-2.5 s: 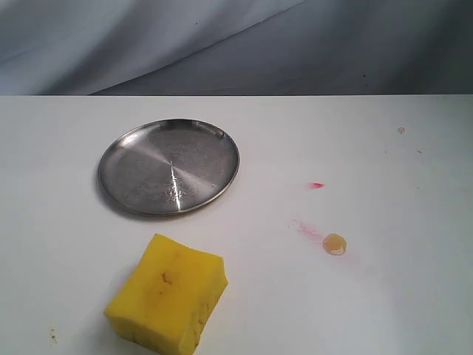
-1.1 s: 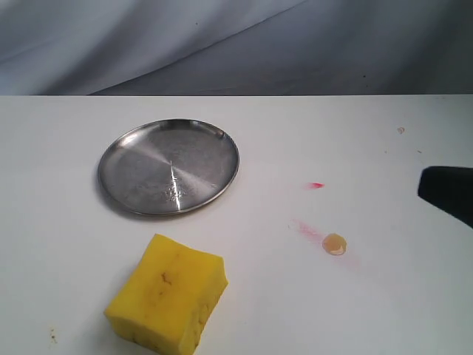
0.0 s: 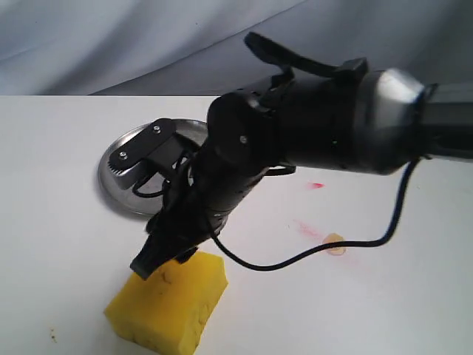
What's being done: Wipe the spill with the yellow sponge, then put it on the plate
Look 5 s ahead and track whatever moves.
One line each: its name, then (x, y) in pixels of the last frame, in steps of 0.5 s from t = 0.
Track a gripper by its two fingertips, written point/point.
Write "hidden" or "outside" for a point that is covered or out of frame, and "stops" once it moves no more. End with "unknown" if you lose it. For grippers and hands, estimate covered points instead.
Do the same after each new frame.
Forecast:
yellow sponge: (167, 294) (173, 299) (202, 296) (323, 260) (398, 238) (293, 268) (282, 264) (368, 232) (401, 234) (261, 280) (357, 212)
robot's right gripper: (161, 251)/(183, 227) (153, 309)/(193, 271) (195, 290)/(212, 273) (340, 243)/(353, 236) (419, 225)/(433, 221) (288, 232)/(296, 226) (262, 258)/(270, 250) (377, 214)/(386, 211) (416, 225)/(426, 223) (255, 267)/(262, 260) (357, 206)/(366, 204)

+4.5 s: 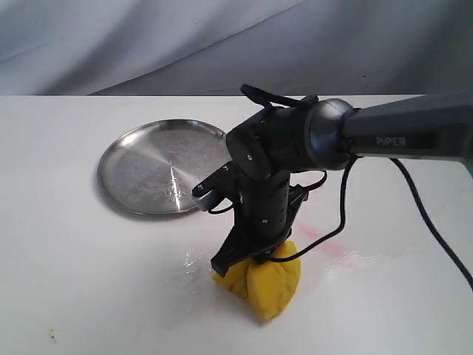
yellow sponge: (261, 280) (357, 212) (370, 251) (291, 218) (212, 185) (148, 160) (144, 163) stops
robot's right gripper: (255, 267)/(262, 260) (357, 206)/(366, 204) (366, 245)/(374, 242) (188, 142)/(197, 139) (172, 108)/(184, 109) (165, 91)/(200, 95) (214, 87)/(214, 87) (282, 180)/(282, 180) (380, 228)/(380, 228) outside outside

